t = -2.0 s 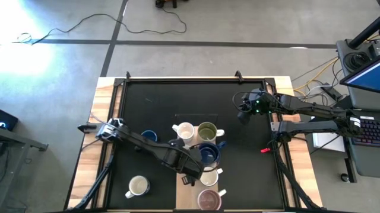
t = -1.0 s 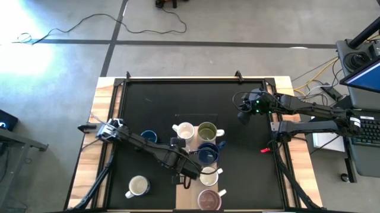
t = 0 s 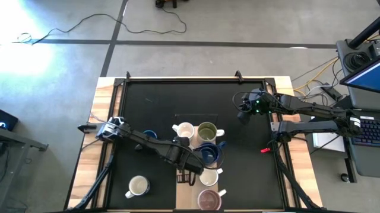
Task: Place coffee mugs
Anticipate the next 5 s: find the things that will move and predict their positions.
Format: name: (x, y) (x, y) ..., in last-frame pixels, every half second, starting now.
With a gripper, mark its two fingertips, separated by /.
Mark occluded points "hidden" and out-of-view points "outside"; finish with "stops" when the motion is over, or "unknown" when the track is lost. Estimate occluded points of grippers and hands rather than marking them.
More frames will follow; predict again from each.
teal mug: (148, 140) (148, 140) (148, 140) (148, 140) (148, 140) hidden hidden hidden hidden (173, 173) (181, 176)
left gripper: (184, 154)/(183, 165) (179, 154)/(178, 166) (173, 155)/(172, 166) (164, 153)/(163, 164) (150, 144)/(148, 155) (147, 143)/(145, 151) (149, 145)/(148, 150) (153, 148)/(151, 151) (161, 163)/(159, 165) (169, 177)/(167, 180) (176, 181)/(174, 183)

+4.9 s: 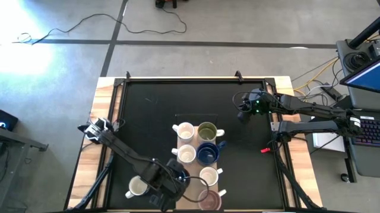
left gripper: (175, 181)/(173, 183) (180, 181)/(179, 183) (182, 182)/(180, 185) (169, 184)/(165, 188) (157, 185)/(151, 191) (145, 186)/(137, 193) (143, 189)/(138, 194) (146, 190)/(143, 194) (152, 191)/(150, 194) (160, 194)/(157, 197) (167, 197)/(165, 200)

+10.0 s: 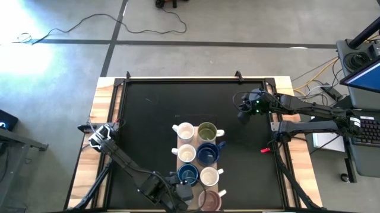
left gripper: (179, 199)/(175, 204) (180, 198)/(173, 206) (166, 185)/(159, 193) (154, 167)/(148, 176) (144, 143)/(140, 152) (153, 131)/(151, 137) (155, 125)/(155, 129) (154, 122)/(154, 126) (155, 123)/(155, 126) (152, 121)/(152, 124) (149, 119)/(149, 122)

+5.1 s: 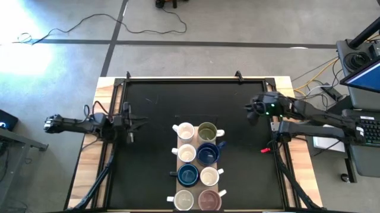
right gripper: (245, 105)/(244, 109) (256, 103)/(256, 106) (256, 103)/(256, 106) (255, 104)/(255, 106) (255, 97)/(254, 100) (251, 102)/(251, 105) stops

